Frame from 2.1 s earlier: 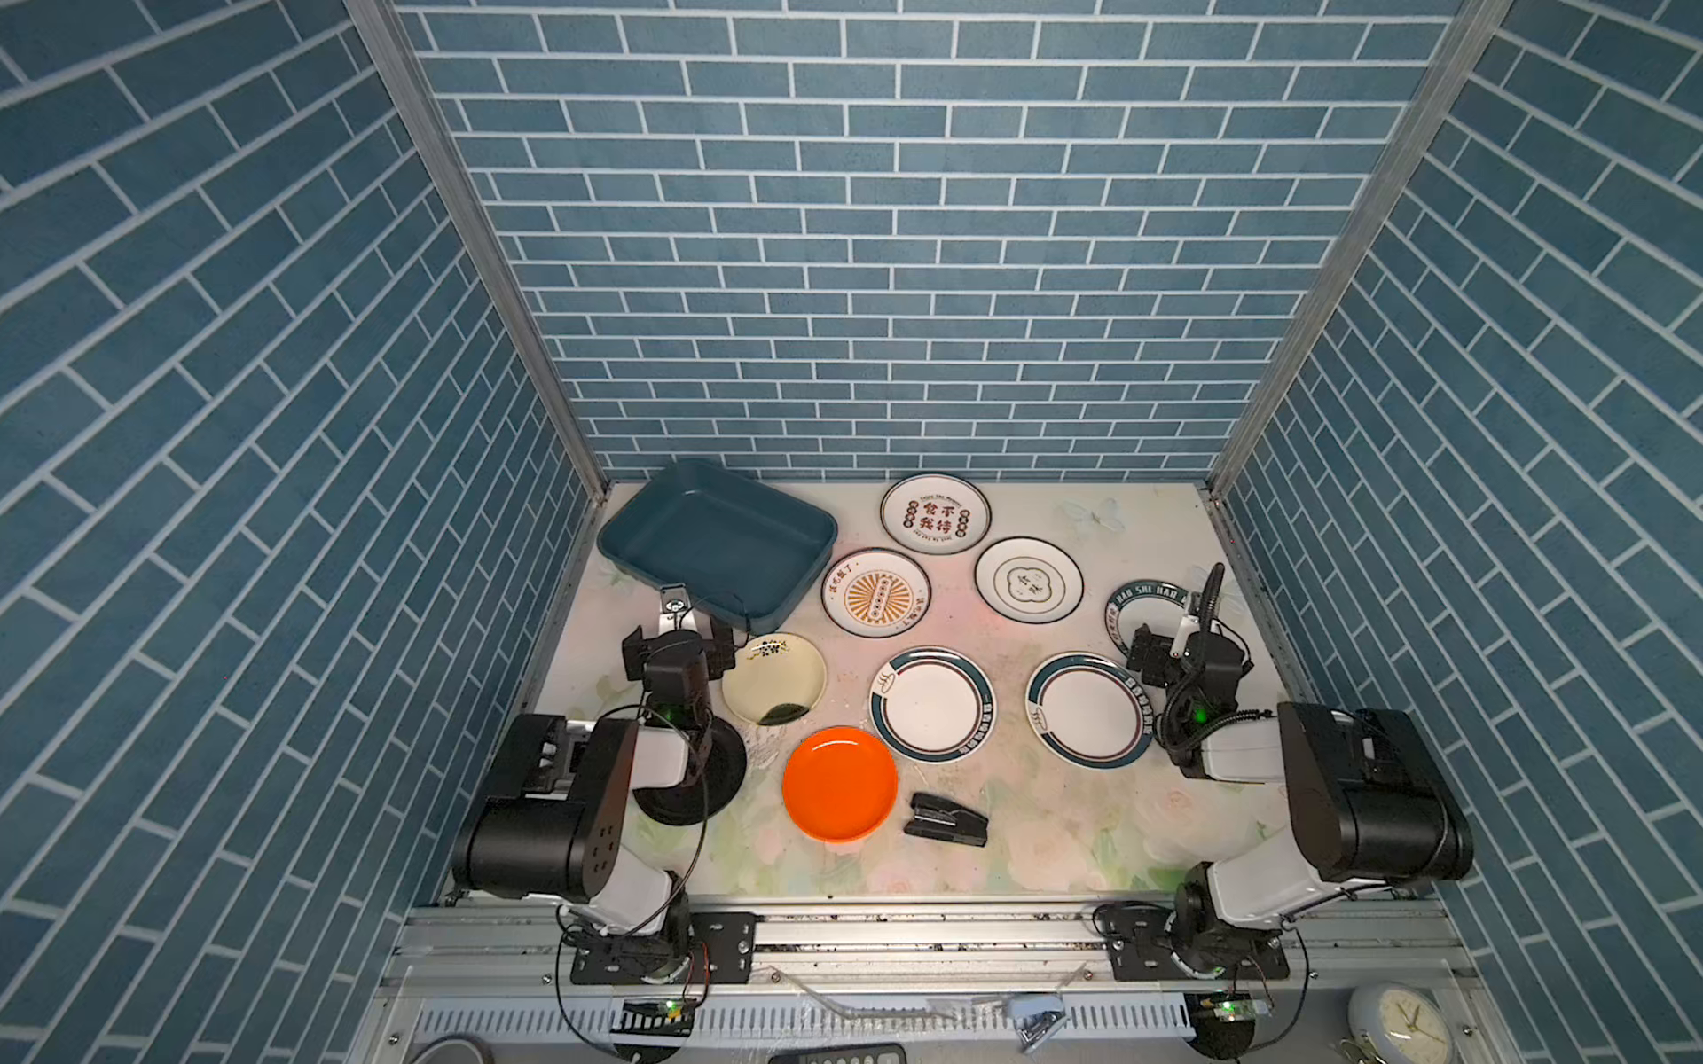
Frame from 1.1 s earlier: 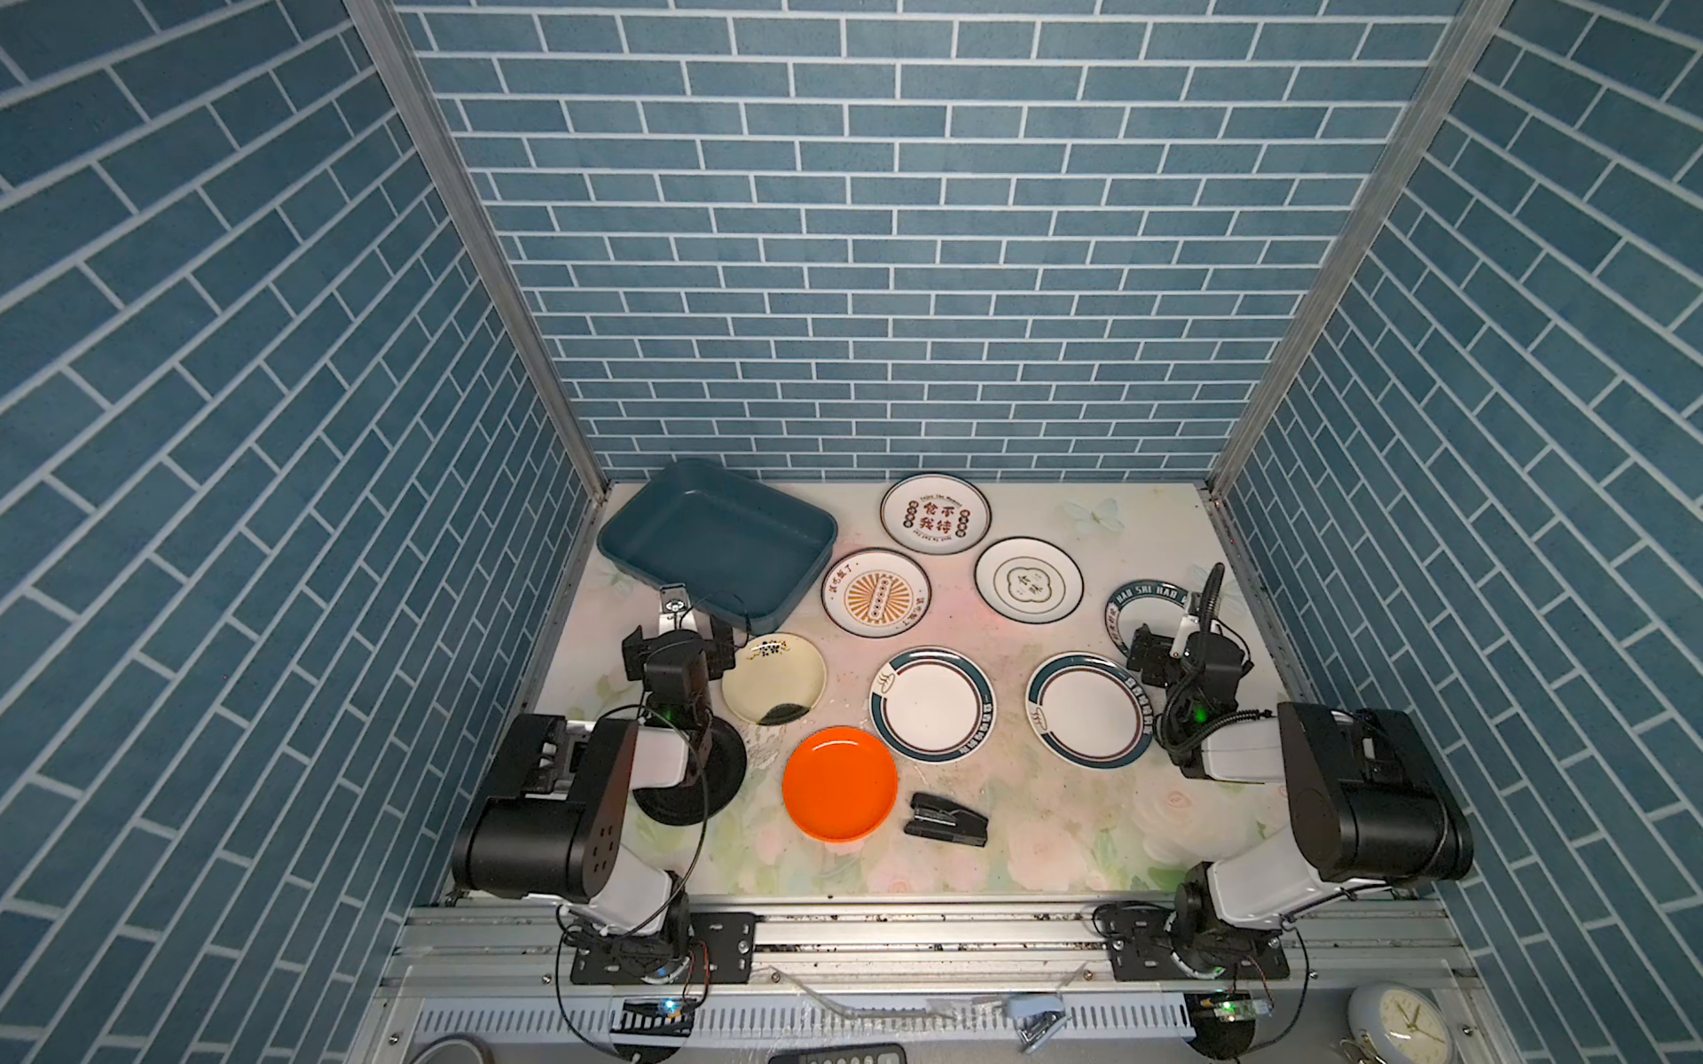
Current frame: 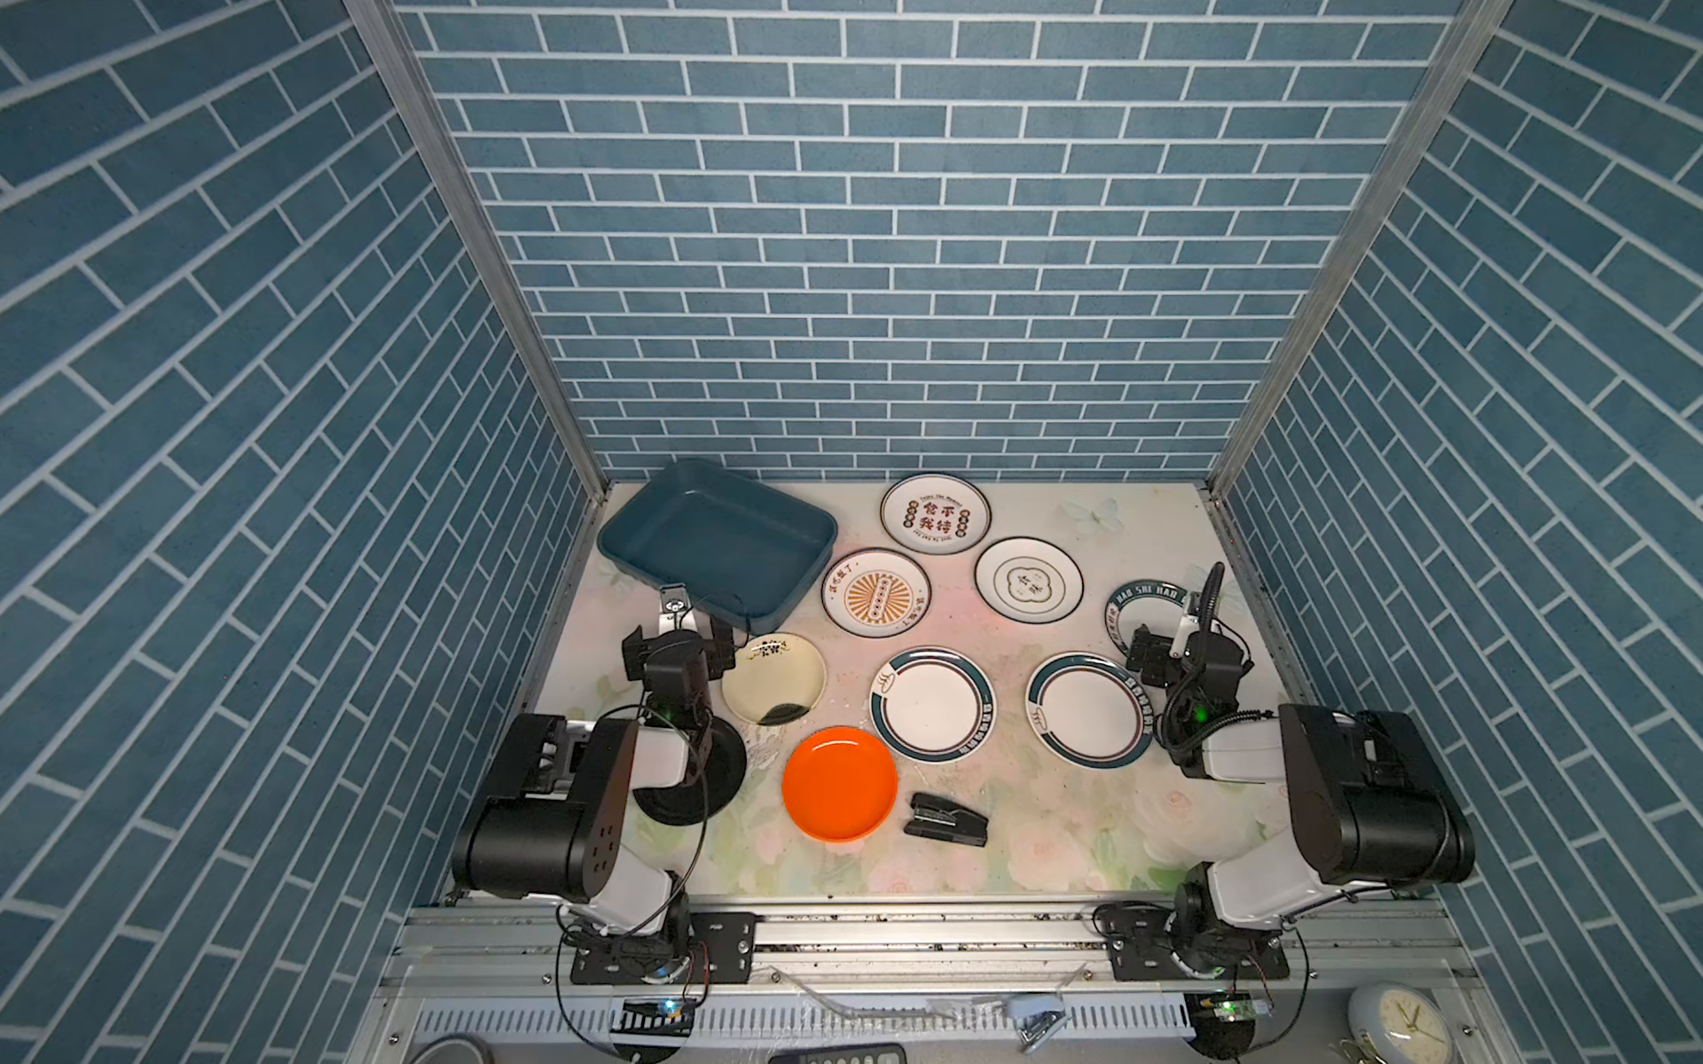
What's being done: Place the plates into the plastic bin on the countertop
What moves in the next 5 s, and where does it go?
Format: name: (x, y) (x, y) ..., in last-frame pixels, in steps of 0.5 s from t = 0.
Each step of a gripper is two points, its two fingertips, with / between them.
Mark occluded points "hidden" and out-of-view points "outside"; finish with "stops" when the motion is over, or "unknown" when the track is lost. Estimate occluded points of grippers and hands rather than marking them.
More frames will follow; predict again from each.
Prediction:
robot's right gripper: (1142, 628)/(1209, 640) (1137, 574)/(1206, 582) (1053, 550)/(1112, 550) (1018, 550)/(1070, 551) (1008, 542)/(1058, 545) (984, 519)/(1028, 524) (965, 519)/(1001, 527) (962, 516)/(988, 523) (961, 515)/(985, 522) stops

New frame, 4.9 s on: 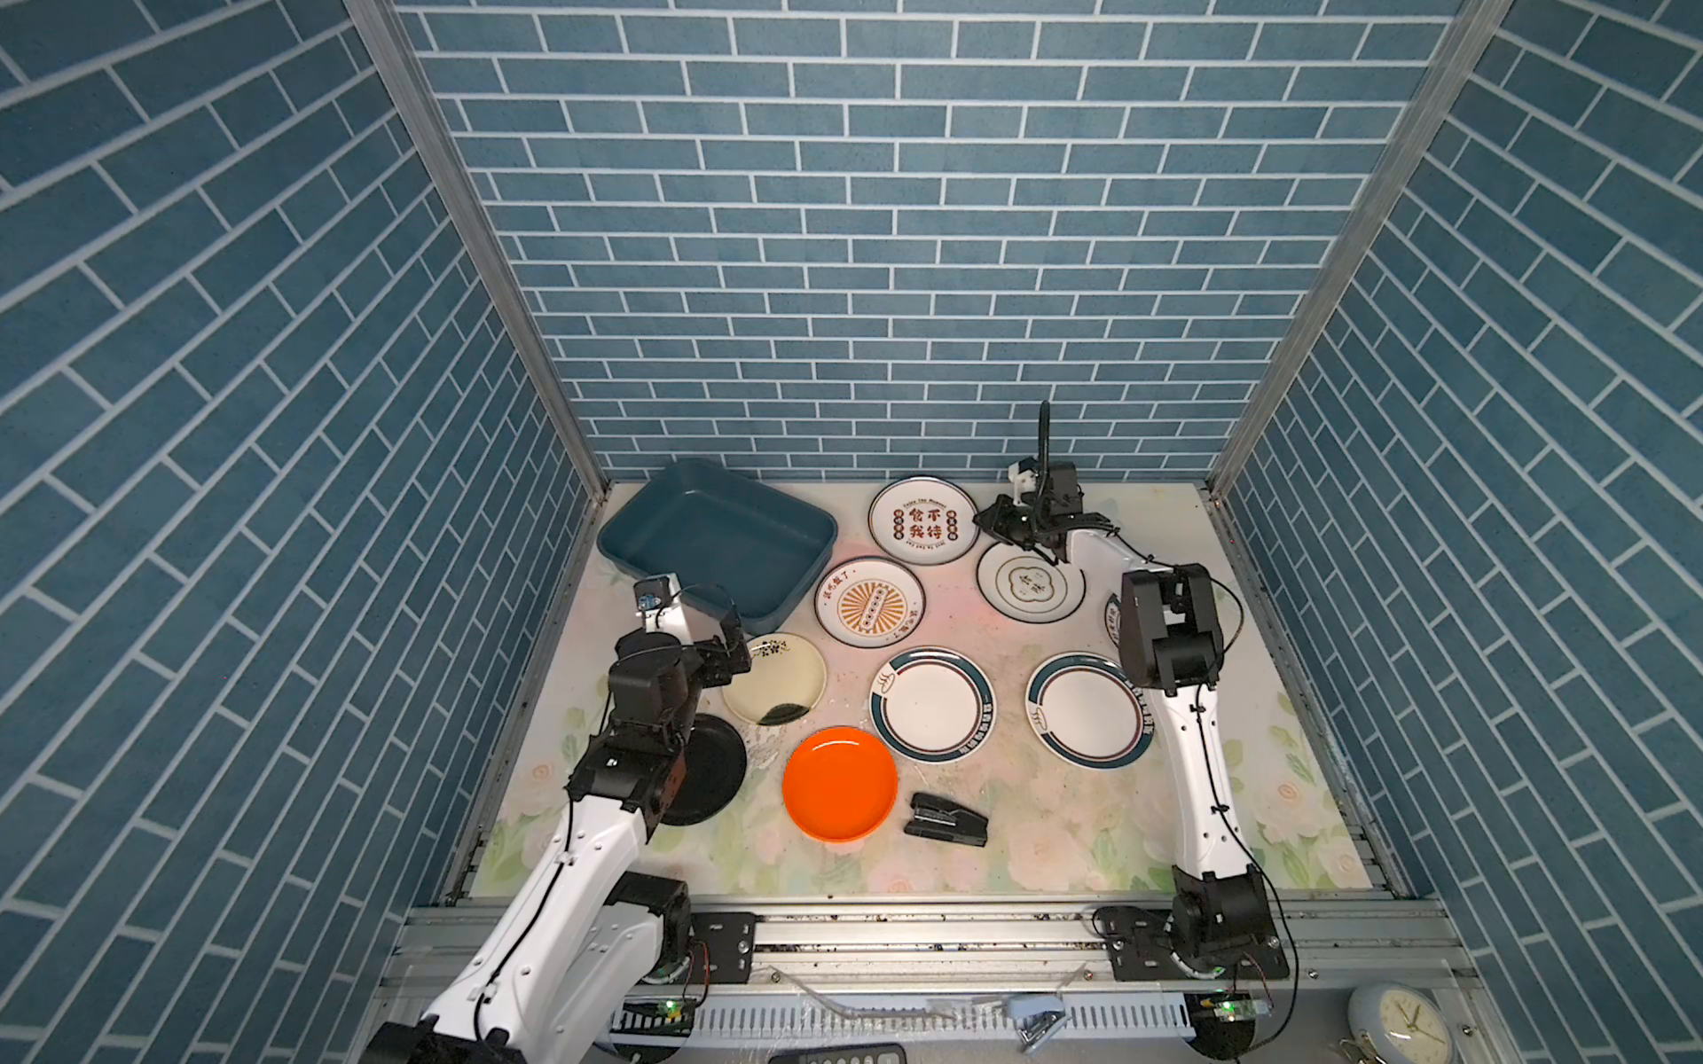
white plate with red characters: (923, 519) (926, 527) (947, 517) (963, 536) (967, 575) (960, 583) (951, 580) (947, 584) (908, 569) (843, 543) (756, 535)
robot's left gripper: (664, 621)/(736, 610) (663, 622)/(735, 611) (671, 606)/(738, 587) (718, 604)/(773, 587) (785, 600)/(833, 590) (847, 599)/(890, 594) (871, 590)/(906, 586) (902, 572)/(904, 571) (869, 573)/(872, 572) (797, 547)/(800, 545) (715, 544)/(718, 542)
robot's right gripper: (970, 519)/(973, 521) (977, 523)/(979, 524) (1000, 510)/(1003, 511) (1023, 522)/(1025, 523) (1032, 570)/(1033, 571) (1023, 585)/(1024, 587) (1010, 589)/(1011, 590) (1009, 585)/(1012, 591) (1023, 571)/(1051, 586) (1053, 609)/(1097, 622) (1077, 649)/(1127, 663)

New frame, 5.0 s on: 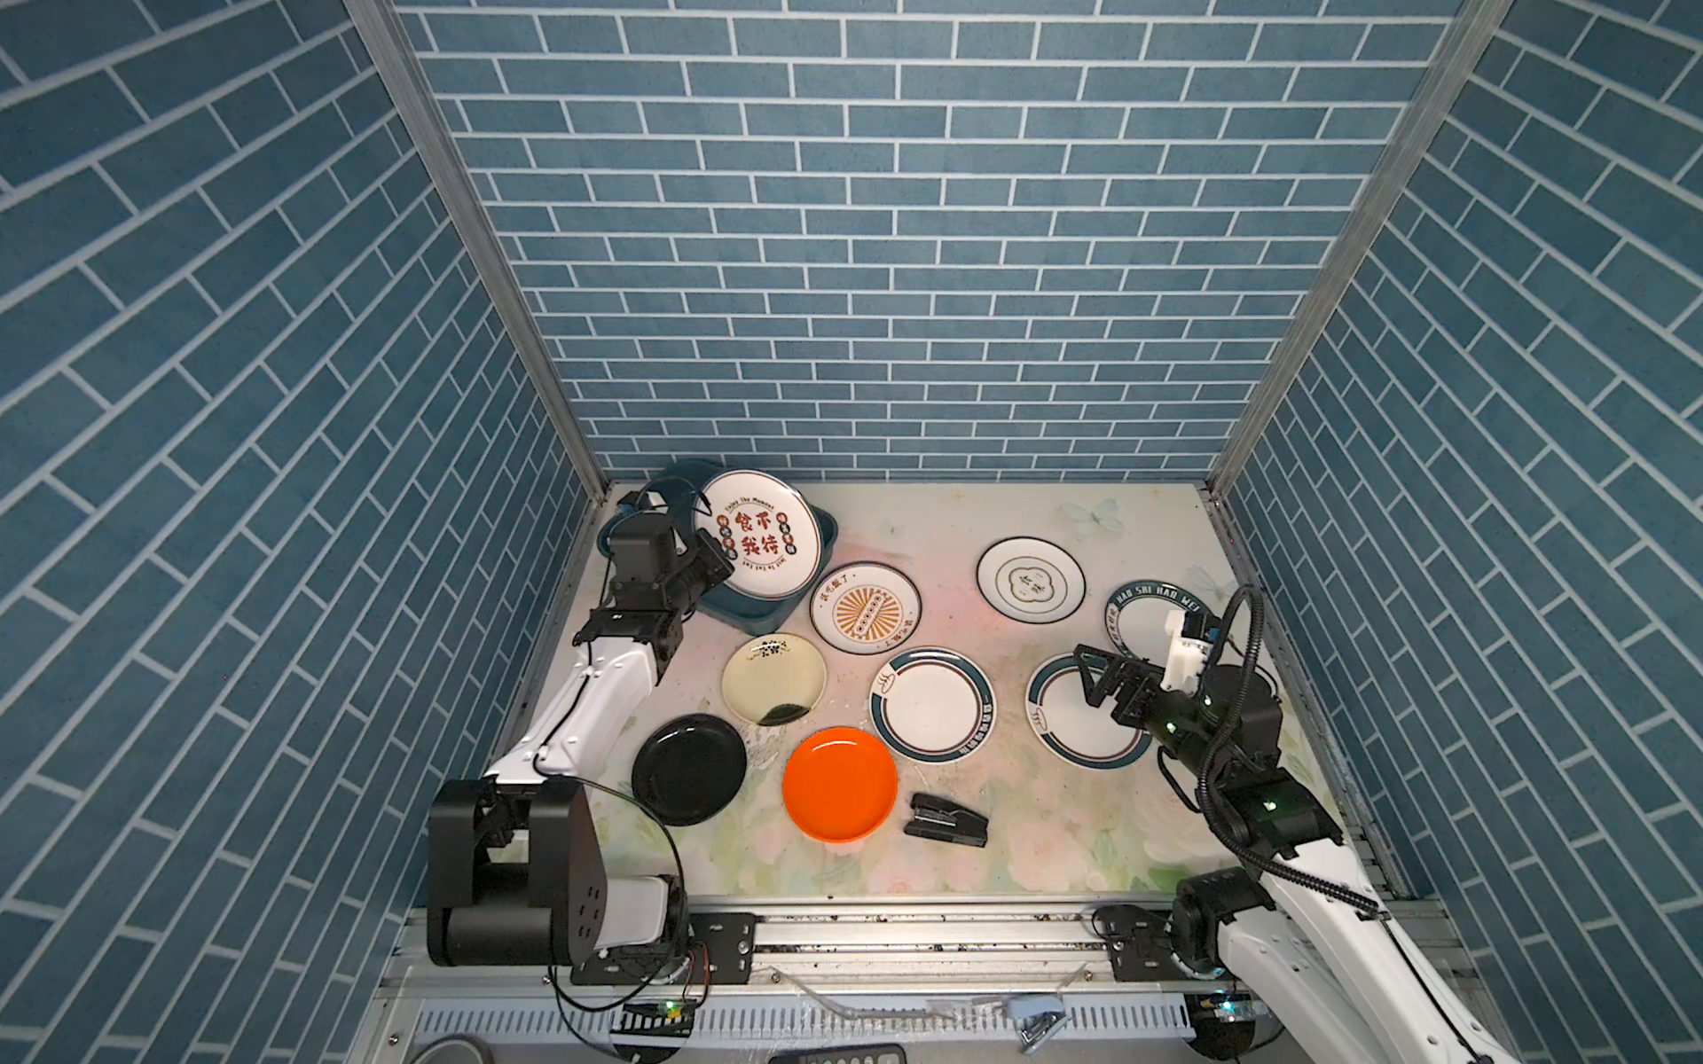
robot's left gripper: (715, 544)/(718, 542) (685, 535)/(688, 533) (685, 541)/(687, 539) (685, 542)/(703, 530) (661, 528)/(712, 497) (692, 551)/(753, 526) (698, 616)/(758, 593) (706, 646)/(765, 626) (719, 649)/(776, 631) (726, 647)/(782, 632) (734, 652)/(788, 635)
robot's right gripper: (1077, 649)/(1127, 663) (1076, 669)/(1129, 688) (1098, 678)/(1157, 698) (1100, 689)/(1163, 711) (1102, 678)/(1165, 700) (1108, 681)/(1172, 707) (1116, 685)/(1173, 719) (1110, 695)/(1159, 735) (1120, 708)/(1170, 754) (1118, 727)/(1158, 775) (1116, 748)/(1136, 778)

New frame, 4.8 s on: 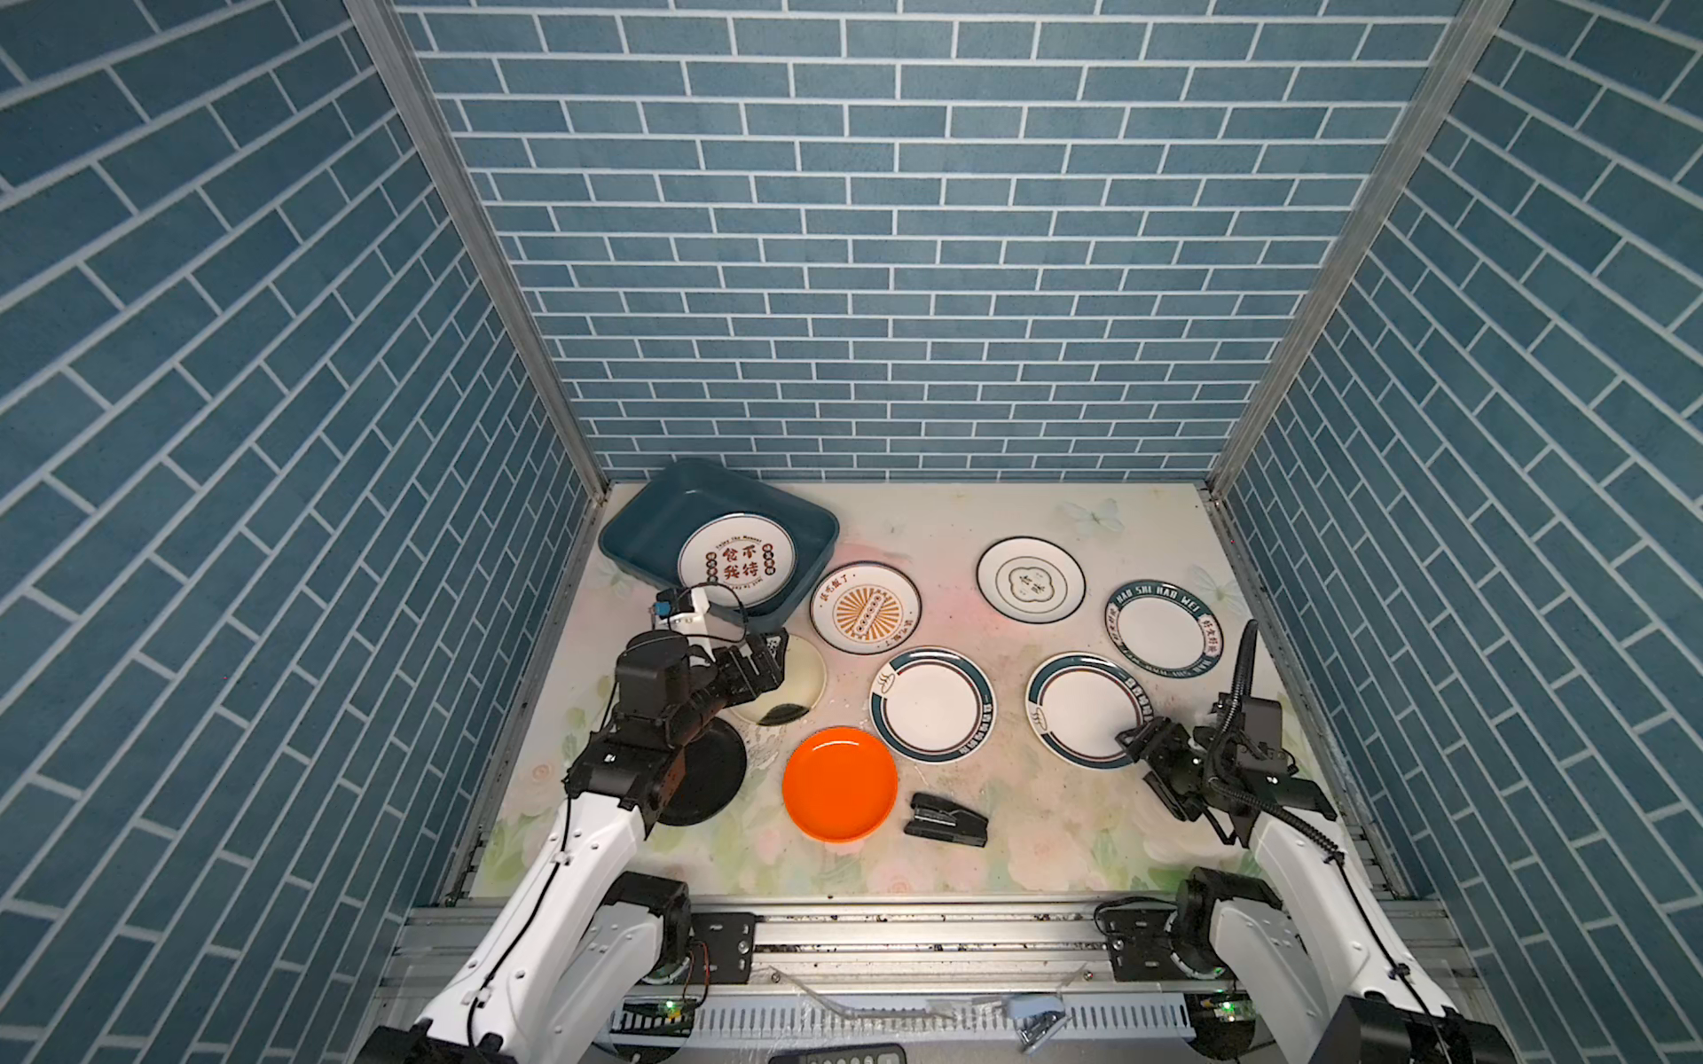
green-rimmed white plate: (1088, 710) (1088, 708) (1083, 705) (1078, 696) (1078, 677) (1078, 649) (1065, 635) (1010, 636) (951, 610) (922, 600) (917, 597)
robot's left gripper: (731, 650)/(786, 633) (737, 652)/(790, 633) (744, 655)/(795, 635) (744, 654)/(795, 635) (745, 651)/(796, 631) (750, 650)/(800, 629) (754, 648)/(803, 624) (784, 630)/(825, 607) (821, 629)/(862, 613) (846, 631)/(875, 620) (859, 617)/(874, 610)
robot's right gripper: (1119, 737)/(1146, 775) (1123, 747)/(1132, 763) (1123, 748)/(1126, 753) (1124, 733)/(1125, 736) (1126, 717)/(1127, 720) (1129, 679)/(1131, 682) (1121, 664)/(1122, 667) (1062, 654)/(1063, 657) (998, 619)/(1000, 621) (969, 617)/(971, 619) (971, 619)/(973, 621)

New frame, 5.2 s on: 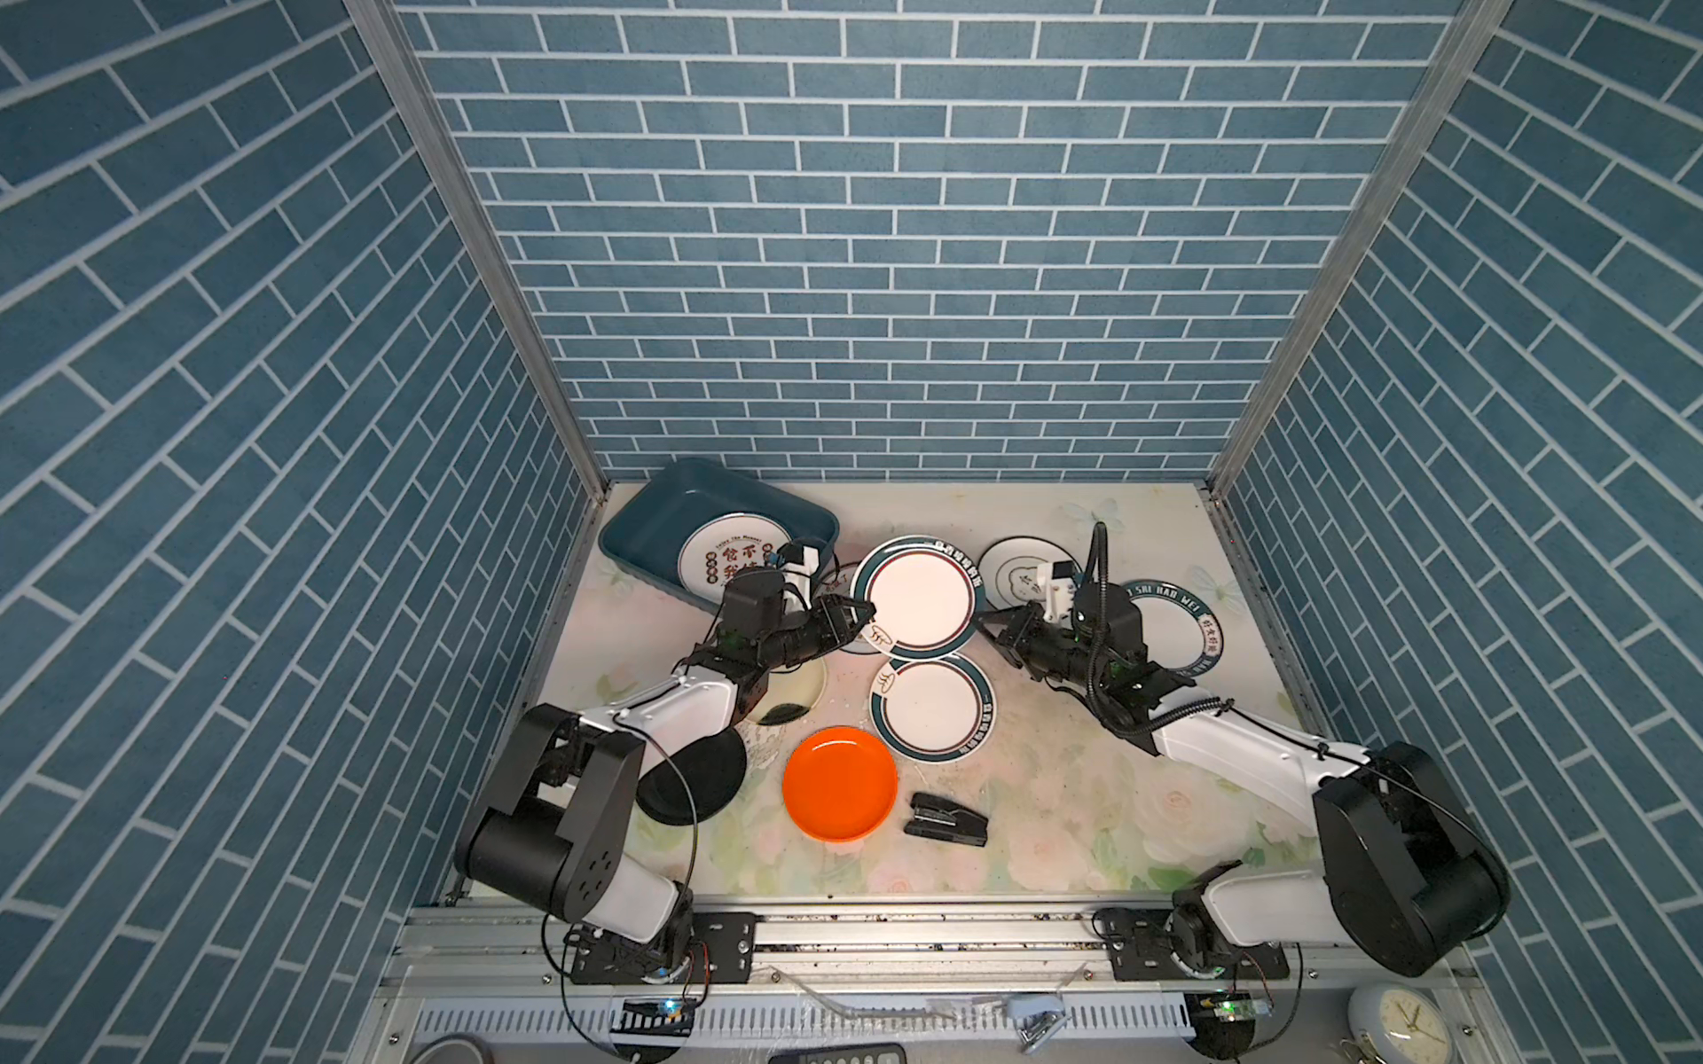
green-rimmed white plate: (918, 596) (916, 593) (884, 573) (795, 526) (736, 534) (732, 553) stops
robot's left gripper: (863, 614)/(874, 608) (871, 601)/(873, 600) (852, 588)/(854, 587) (750, 537)/(751, 535) (692, 538)/(695, 536) (688, 556)/(690, 554) (681, 561)/(703, 542) (672, 565)/(716, 529) (661, 546)/(709, 510) (712, 553)/(769, 527) (738, 594)/(799, 574)
robot's right gripper: (971, 617)/(973, 620) (963, 614)/(978, 634) (981, 618)/(1010, 638) (1004, 630)/(1039, 648) (1024, 639)/(1062, 656) (1041, 654)/(1081, 672) (1040, 657)/(1081, 676) (1037, 660)/(1078, 680) (1029, 663)/(1069, 682) (1019, 678)/(1058, 697) (1012, 698)/(1046, 715)

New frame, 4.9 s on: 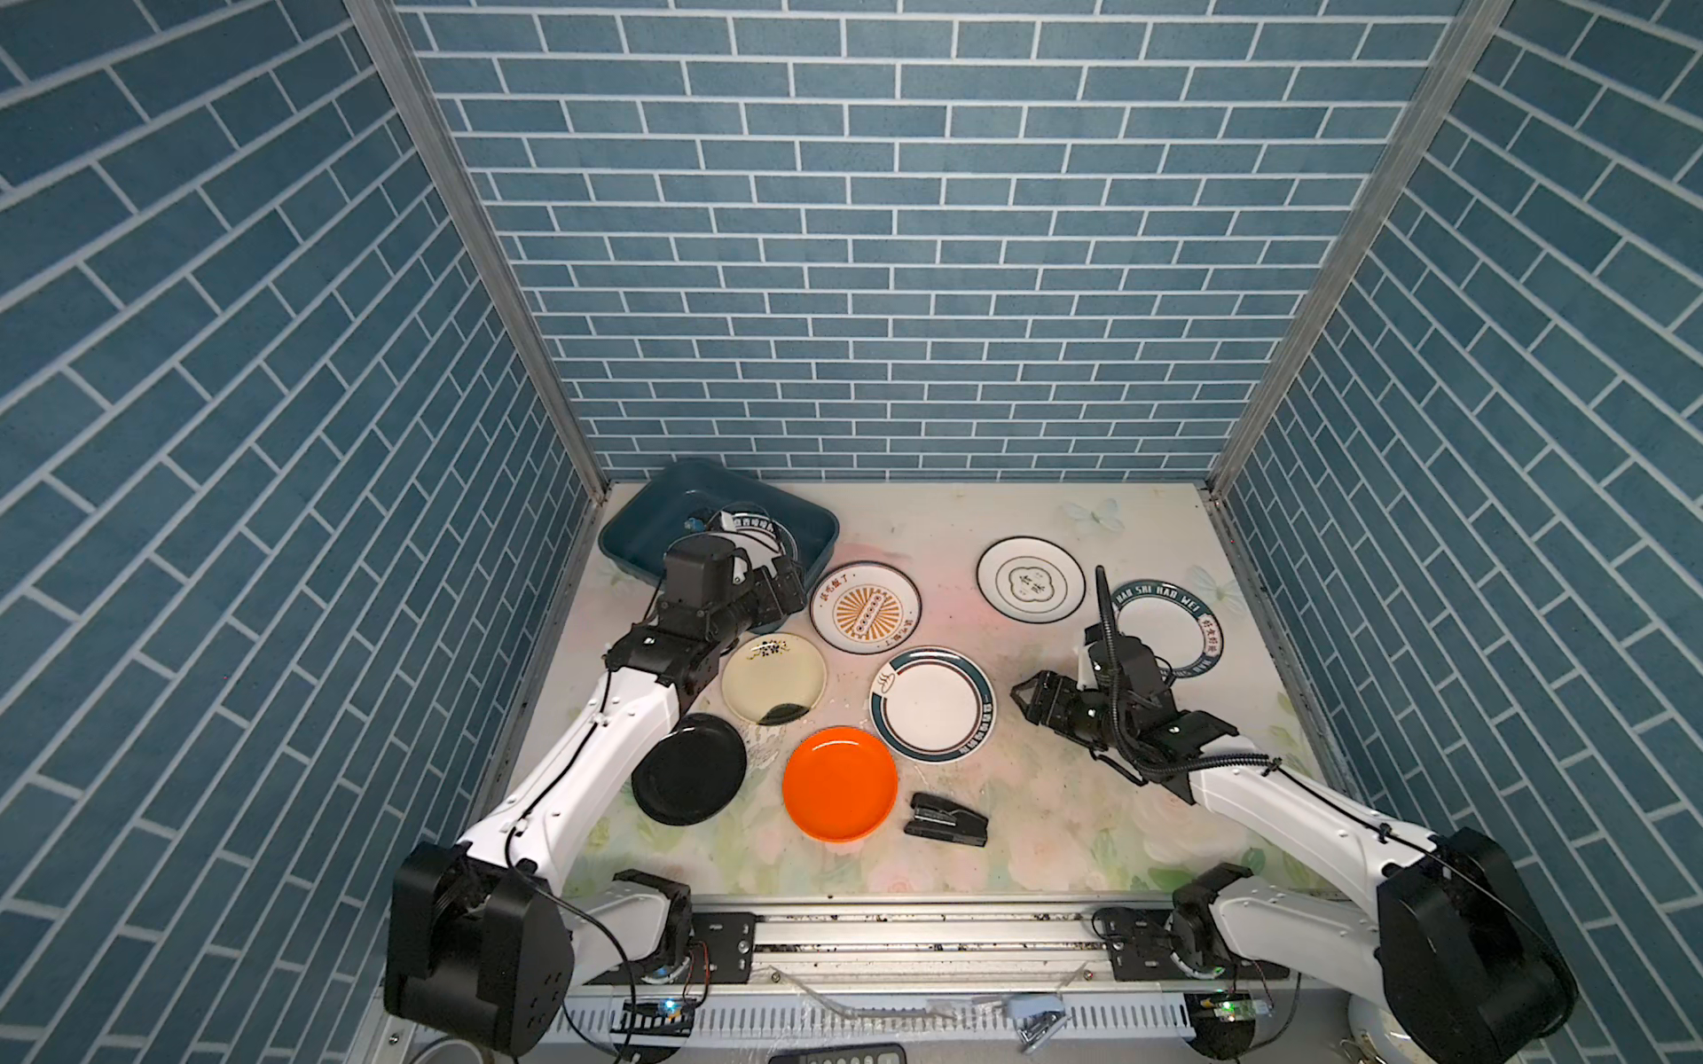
green-rimmed white plate: (931, 705) (931, 705) (931, 705) (931, 705) (930, 701) (938, 689) (961, 652) (957, 625) (947, 614) (947, 613) (927, 616)
robot's left gripper: (741, 587)/(801, 568) (730, 599)/(792, 580) (728, 607)/(780, 581) (725, 609)/(778, 586) (724, 618)/(778, 595) (732, 616)/(783, 594) (765, 619)/(814, 601) (819, 618)/(859, 606) (870, 613)/(895, 605) (896, 602)/(898, 601) (884, 611)/(887, 610)
robot's right gripper: (1013, 691)/(1049, 709) (1008, 709)/(1032, 722) (989, 709)/(1010, 720) (982, 703)/(993, 710) (982, 700)/(986, 702) (990, 686)/(993, 687) (1023, 655)/(1025, 657) (1010, 629)/(1011, 631) (1005, 620)/(1006, 622) (1003, 621)/(1006, 625) (994, 606)/(1012, 634)

